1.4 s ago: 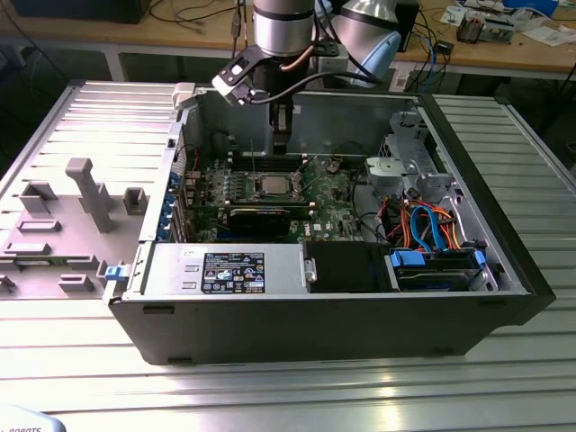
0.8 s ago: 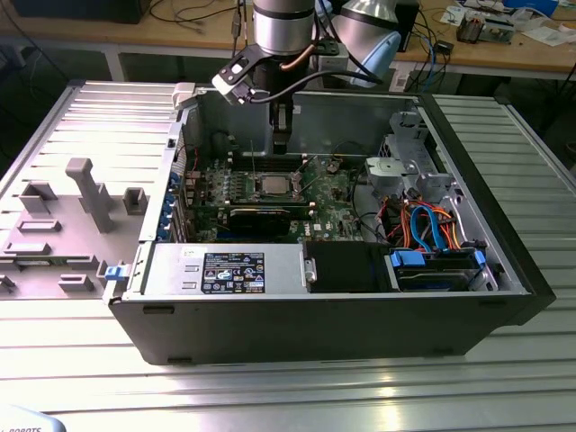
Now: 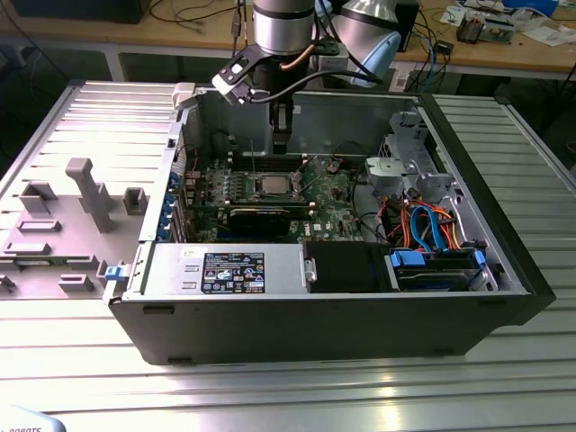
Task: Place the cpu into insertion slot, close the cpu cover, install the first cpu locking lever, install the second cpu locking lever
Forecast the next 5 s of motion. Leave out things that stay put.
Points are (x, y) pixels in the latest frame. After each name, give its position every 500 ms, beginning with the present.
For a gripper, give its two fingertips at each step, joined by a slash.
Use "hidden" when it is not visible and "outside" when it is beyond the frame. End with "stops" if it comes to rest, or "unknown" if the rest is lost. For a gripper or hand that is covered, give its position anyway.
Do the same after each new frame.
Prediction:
gripper: (278, 162)/(278, 161) (278, 162)/(278, 161) (281, 162)/(280, 162) (286, 162)/(286, 162) (296, 162)/(296, 162) (311, 163)/(311, 163) (317, 163)/(317, 163) (329, 166)/(329, 166) (330, 167)/(329, 167) (330, 167)/(330, 167) (330, 175)/(330, 175)

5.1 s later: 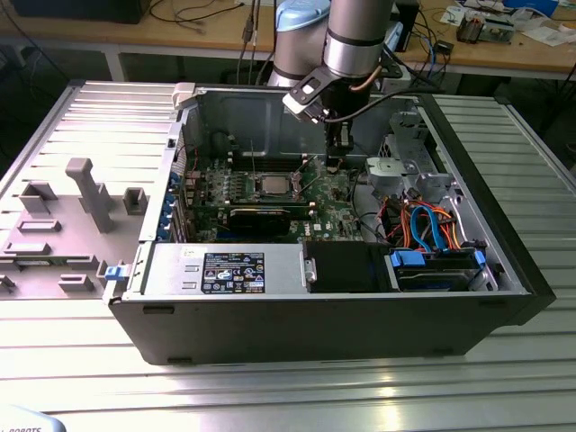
gripper: (330, 176)/(330, 175) (329, 178)/(329, 178) (327, 178)/(327, 178) (327, 178)/(327, 178) (327, 178)/(327, 178) (324, 178)/(324, 178) (323, 178)/(323, 178) (322, 178)/(322, 178) (320, 178)/(320, 178) stops

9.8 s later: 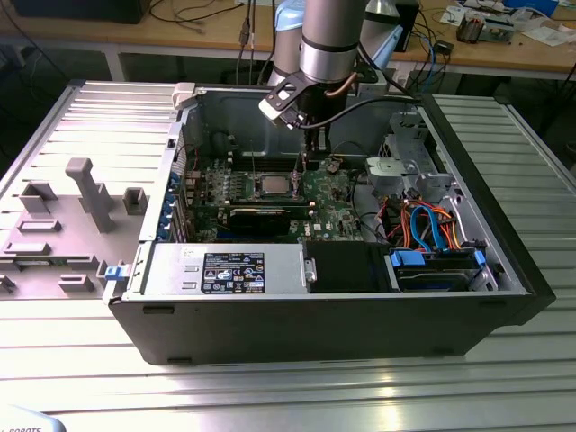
metal CPU socket cover: (299, 171) (299, 171) (298, 171) (298, 171) (298, 171) (297, 171) (297, 171) (296, 171) (294, 173) (287, 177) (281, 180)

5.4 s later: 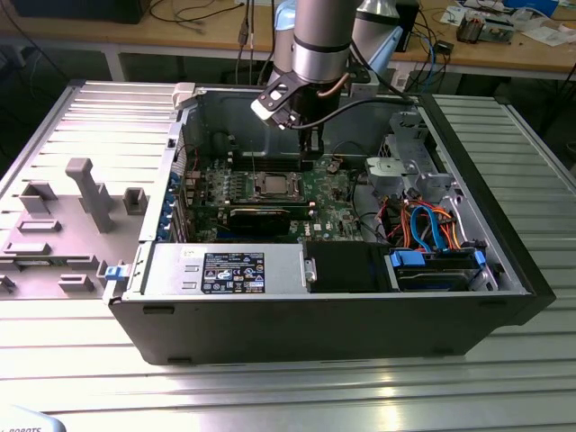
gripper: (304, 178)/(304, 178) (301, 178)/(301, 178) (296, 178)/(296, 178) (294, 179)/(294, 178) (289, 179)/(289, 178) (287, 179)/(287, 179) (284, 179)/(284, 179) (283, 179)/(283, 179) (280, 181)/(280, 181) (265, 185)/(265, 185) (261, 189)/(261, 189)

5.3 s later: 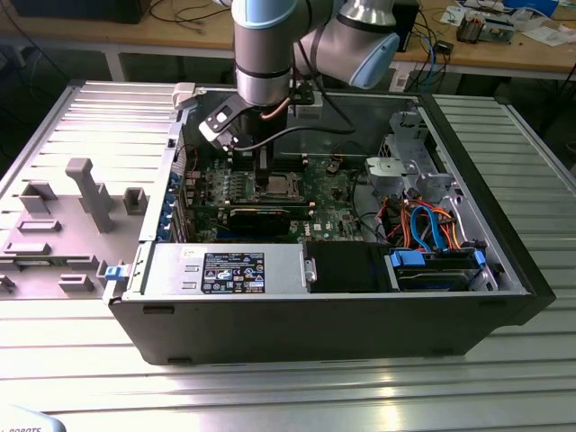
gripper: (260, 193)/(260, 192) (259, 195)/(259, 195) (259, 193)/(259, 193) (264, 192)/(264, 192) (276, 193)/(276, 193) (277, 193)/(277, 193) (277, 193)/(277, 193) (277, 193)/(277, 193) (277, 192)/(277, 192) (277, 189)/(277, 189) (278, 185)/(278, 184)

